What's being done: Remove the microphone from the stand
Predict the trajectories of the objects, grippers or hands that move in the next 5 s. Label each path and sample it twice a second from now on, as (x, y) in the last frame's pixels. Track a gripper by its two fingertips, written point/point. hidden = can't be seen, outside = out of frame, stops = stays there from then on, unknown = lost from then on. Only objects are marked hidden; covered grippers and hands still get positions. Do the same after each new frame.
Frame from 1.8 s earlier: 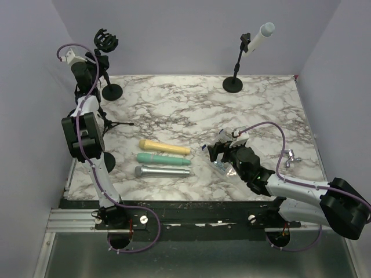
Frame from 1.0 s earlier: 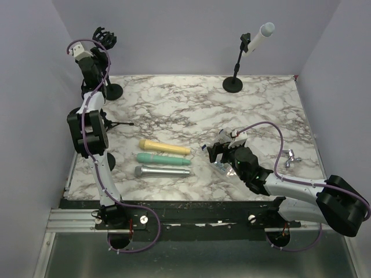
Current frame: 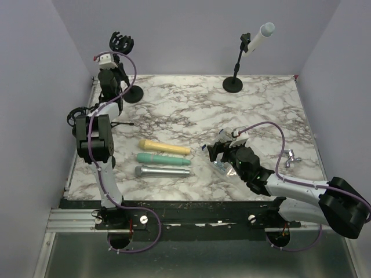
black stand with shock mount: (126, 69) (149, 87) (166, 100) (170, 102) stops
robot's left gripper: (120, 64)/(121, 63) (150, 82)/(150, 82) (162, 96)/(163, 96) (162, 106)/(172, 106) (145, 103)/(159, 102) (139, 95)/(154, 97) (138, 98)/(152, 100) (136, 99)/(151, 100) (132, 99)/(147, 99) stops
robot's right gripper: (208, 145)/(227, 141) (209, 144)/(227, 140) (209, 144)/(227, 140) (209, 144)/(227, 140) (207, 145)/(226, 140) (196, 132)/(213, 128) (176, 112)/(191, 115) (162, 93)/(175, 100) (162, 83)/(173, 92) (164, 86)/(172, 93) (165, 89)/(171, 95)

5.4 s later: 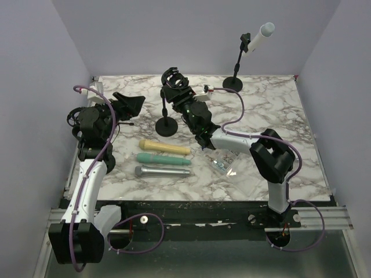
black stand with shock mount: (170, 103) (170, 106) (170, 111) (170, 111) (170, 111) (170, 111) (170, 111) (170, 111) (170, 109) (169, 104) (150, 94)
robot's left gripper: (133, 99)/(144, 96) (133, 99)/(144, 96) (135, 99)/(145, 96) (140, 101)/(151, 99) (160, 106)/(170, 108) (163, 83)/(174, 85) (164, 89)/(175, 89) (161, 90)/(171, 90) (165, 89)/(172, 88) (164, 86)/(167, 86) (141, 75)/(144, 74)
robot's right gripper: (164, 90)/(170, 96) (164, 100)/(172, 106) (160, 110)/(175, 115) (163, 112)/(180, 113) (198, 139)/(215, 135) (210, 142)/(228, 137) (214, 141)/(232, 137) stops

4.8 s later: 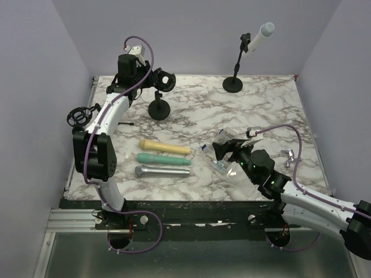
black stand with shock mount: (161, 96) (132, 91) (115, 86) (111, 88) (107, 86) stops
robot's left gripper: (153, 78)/(156, 78) (122, 73)/(125, 72) (101, 70)/(104, 68) (96, 72)/(99, 70) (85, 73)/(99, 62) (118, 80)/(134, 72) (171, 99)/(187, 106) (180, 104)/(196, 116) (181, 105)/(197, 116) (178, 104)/(193, 113) (178, 104)/(192, 112)
robot's right gripper: (214, 142)/(232, 139) (213, 143)/(231, 140) (212, 143)/(231, 140) (212, 143)/(230, 140) (212, 142)/(231, 139) (213, 143)/(231, 140) (218, 120)/(238, 122) (242, 76)/(260, 83) (243, 57)/(261, 63) (246, 38)/(263, 45) (248, 39)/(256, 41)

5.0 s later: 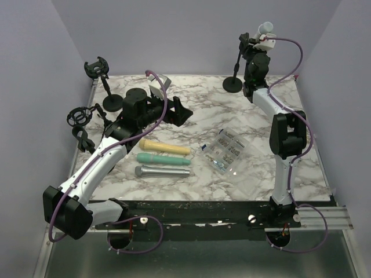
white microphone: (257, 39) (246, 46) (238, 57) (230, 68) (223, 77) (223, 77) (223, 77) (232, 75) (239, 86) (234, 96) (212, 101)
black stand with microphone clip: (236, 67) (223, 70) (213, 86) (202, 102) (194, 114) (194, 114) (194, 114) (194, 115) (182, 103) (168, 90) (168, 96)
robot's left gripper: (178, 104)/(192, 112) (173, 102)/(188, 108) (169, 99)/(185, 106) (169, 97)/(183, 105) (181, 91)/(191, 105) (195, 80)/(202, 96) (200, 86)/(202, 93) (199, 86)/(201, 90) (183, 74)/(186, 78) (168, 58)/(171, 61) (162, 63)/(170, 68)
robot's right gripper: (248, 39)/(256, 41) (232, 49)/(239, 48) (211, 68)/(215, 65) (207, 83)/(208, 79) (208, 87)/(210, 83) (208, 87)/(210, 83) (208, 87)/(210, 83) (216, 83)/(219, 81) (226, 90)/(232, 89) (221, 103)/(226, 102) (202, 110)/(207, 107)

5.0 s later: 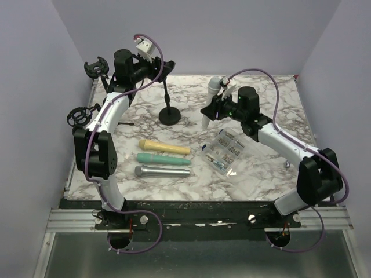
white microphone: (210, 101) (202, 105) (185, 117) (167, 130) stops
robot's left gripper: (161, 63)/(170, 68) (153, 65)/(167, 70) (140, 93)/(156, 98) (126, 97)/(145, 102) stops
robot's right gripper: (202, 110)/(207, 107) (196, 115)/(202, 111) (180, 125)/(184, 118) (176, 134)/(178, 127) (174, 137)/(176, 130) (169, 135)/(171, 128) (169, 136)/(171, 129) (169, 136)/(171, 129) (168, 137)/(170, 128) (167, 137)/(170, 127) (163, 137)/(170, 120)

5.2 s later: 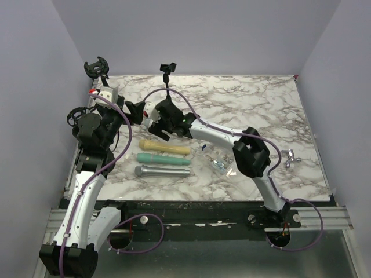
black stand with microphone clip: (169, 97) (169, 97) (169, 97) (169, 97) (169, 97) (170, 98) (171, 104) (171, 105) stops
robot's left gripper: (125, 97)/(144, 101) (125, 97)/(144, 101) (126, 97)/(144, 101) (126, 97)/(144, 101) (126, 97)/(144, 100) (125, 96)/(144, 100) (126, 96)/(144, 100) (127, 97)/(145, 101) (128, 98)/(146, 101) (131, 97)/(148, 101) (150, 102)/(164, 107)
robot's right gripper: (162, 134)/(171, 116) (164, 113)/(180, 101) (171, 79)/(186, 75) (160, 78)/(173, 75) (159, 77)/(168, 75) (163, 76)/(166, 76) (165, 90)/(168, 89) (165, 90)/(169, 89) (165, 96)/(169, 95) (161, 107)/(178, 100) (186, 118)/(204, 113)

